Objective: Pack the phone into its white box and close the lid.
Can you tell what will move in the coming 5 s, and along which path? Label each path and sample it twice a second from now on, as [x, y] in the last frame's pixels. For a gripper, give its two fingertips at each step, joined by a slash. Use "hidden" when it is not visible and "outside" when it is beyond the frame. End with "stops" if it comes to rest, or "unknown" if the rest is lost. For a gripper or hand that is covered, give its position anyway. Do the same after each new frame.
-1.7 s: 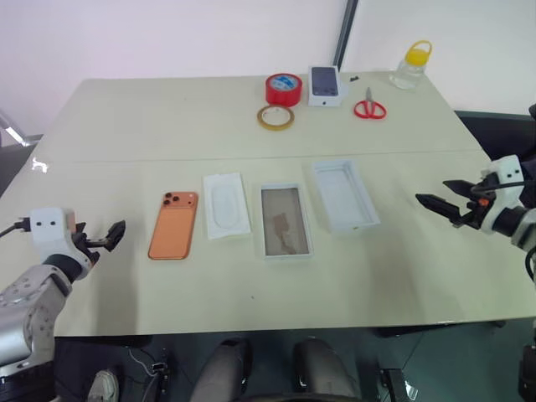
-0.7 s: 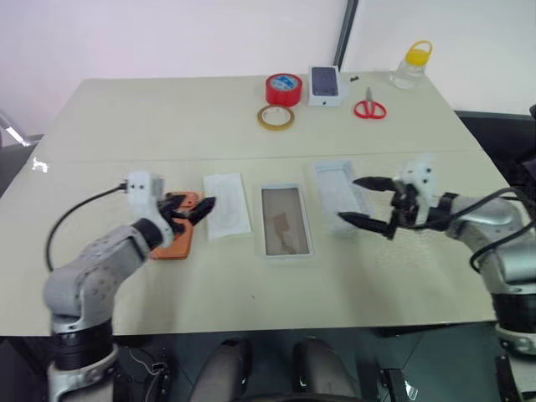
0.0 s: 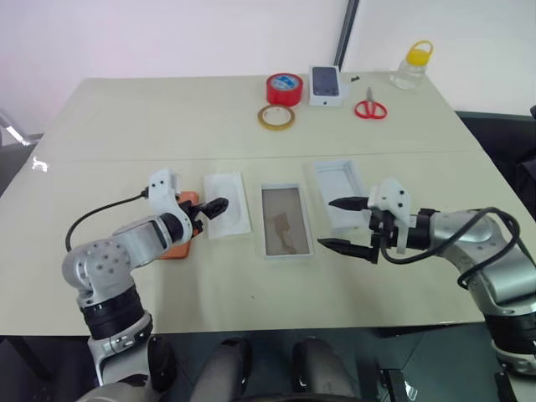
white insert tray: [226, 205] [231, 204] [233, 198] [231, 185] [223, 175] [223, 171] [238, 187] [256, 208] stops
white box base with brown interior: [285, 221] [285, 221] [285, 221] [285, 221] [273, 217] [260, 212] stops
left gripper: [228, 200]/[219, 208] [223, 208]/[222, 215] [219, 207]/[221, 213] [217, 194]/[215, 198] [211, 183]/[208, 188] [210, 180]/[207, 184] [224, 195]/[222, 200] [243, 212]/[239, 219] [248, 204]/[244, 210] [219, 207]/[208, 209] [190, 210]/[173, 208]
right gripper: [317, 240]/[328, 203] [316, 242]/[327, 205] [308, 251]/[317, 213] [289, 270]/[293, 234] [266, 257]/[268, 243] [248, 252]/[250, 230] [262, 245]/[266, 213] [286, 233]/[293, 202] [286, 230]/[292, 199] [269, 222]/[274, 201] [253, 214]/[256, 204]

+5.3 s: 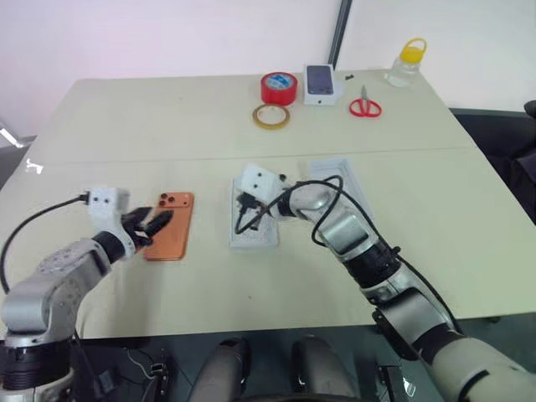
orange phone: [173, 225] [173, 225] [183, 224] [183, 220] [185, 222] [186, 223] [210, 215] [238, 203] [254, 205] [256, 207] [257, 210]
left gripper: [173, 212]/[152, 208] [164, 213]/[159, 219] [188, 218]/[180, 228] [191, 214]/[173, 244] [191, 219]/[178, 237] [190, 224]/[183, 230] [213, 216]/[206, 223] [239, 206]/[232, 213] [253, 209]/[246, 215] [257, 207]/[251, 213] [263, 205]/[257, 211]
right gripper: [243, 209]/[245, 205] [196, 235]/[198, 230] [192, 240]/[193, 234] [193, 241]/[194, 235] [199, 237]/[201, 231] [206, 232]/[207, 227] [236, 220]/[237, 216] [269, 212]/[271, 210] [296, 213]/[298, 209] [300, 211]/[302, 208] [302, 210]/[304, 208]

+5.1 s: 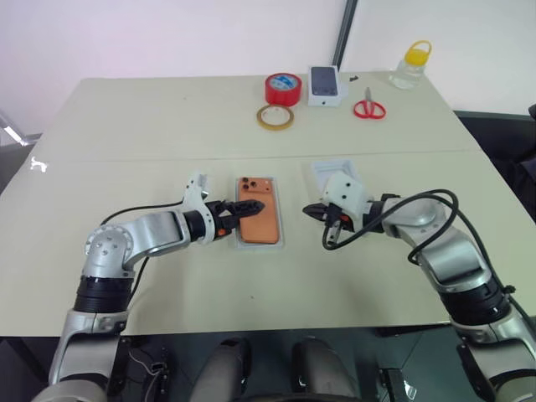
orange phone: [257, 211] [257, 211] [260, 211] [270, 212] [294, 222] [314, 233] [316, 236] [316, 237] [314, 236] stops
white box base with brown interior: [256, 213] [256, 213] [260, 213] [271, 214] [295, 224] [315, 235] [317, 238] [317, 238] [315, 238] stops
white box lid with orange phone picture: [344, 195] [344, 195] [344, 195] [344, 195] [350, 196] [357, 196] [357, 196] [356, 196] [353, 195] [350, 194] [355, 186]
left gripper: [265, 204]/[259, 210] [239, 199]/[234, 203] [229, 219]/[213, 211] [249, 223]/[240, 214] [272, 231]/[269, 233] [291, 243]/[289, 245] [293, 246]/[291, 248] [287, 245]/[285, 247] [272, 238]/[269, 241] [257, 231]/[254, 234] [256, 231]/[253, 234]
right gripper: [302, 210]/[304, 208] [307, 203]/[308, 201] [282, 219]/[283, 215] [286, 220]/[287, 215] [310, 232]/[311, 228] [328, 244]/[329, 239] [337, 241]/[338, 237] [344, 234]/[347, 231] [338, 228]/[342, 227] [332, 221]/[338, 223] [334, 202]/[339, 206]

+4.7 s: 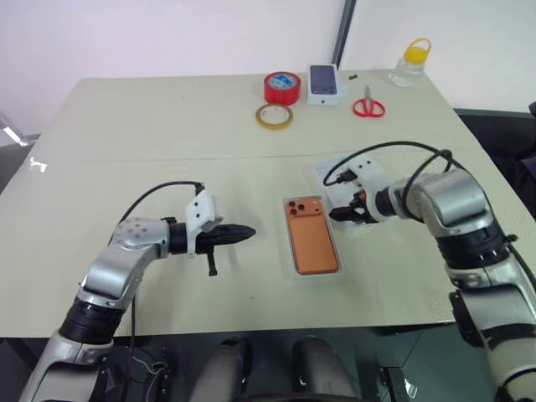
white box lid with orange phone picture: [351, 191] [358, 182] [296, 179] [271, 215] [289, 228] [284, 229] [289, 227] [303, 229] [311, 230] [316, 231] [317, 231]
left gripper: [256, 230]/[254, 234] [255, 231]/[253, 234] [240, 205]/[237, 209] [247, 204]/[245, 208] [286, 217]/[283, 221] [263, 204]/[261, 208] [264, 220]/[261, 224] [279, 237]/[276, 240] [286, 239]/[283, 242] [290, 237]/[288, 240] [291, 234]/[289, 236]
right gripper: [329, 214]/[335, 217] [338, 194]/[342, 198] [287, 188]/[293, 192] [261, 213]/[267, 217] [318, 194]/[322, 200] [328, 207]/[332, 206] [322, 218]/[324, 215] [327, 220]/[329, 217] [334, 223]/[337, 220] [340, 226]/[342, 223] [342, 232]/[343, 229]

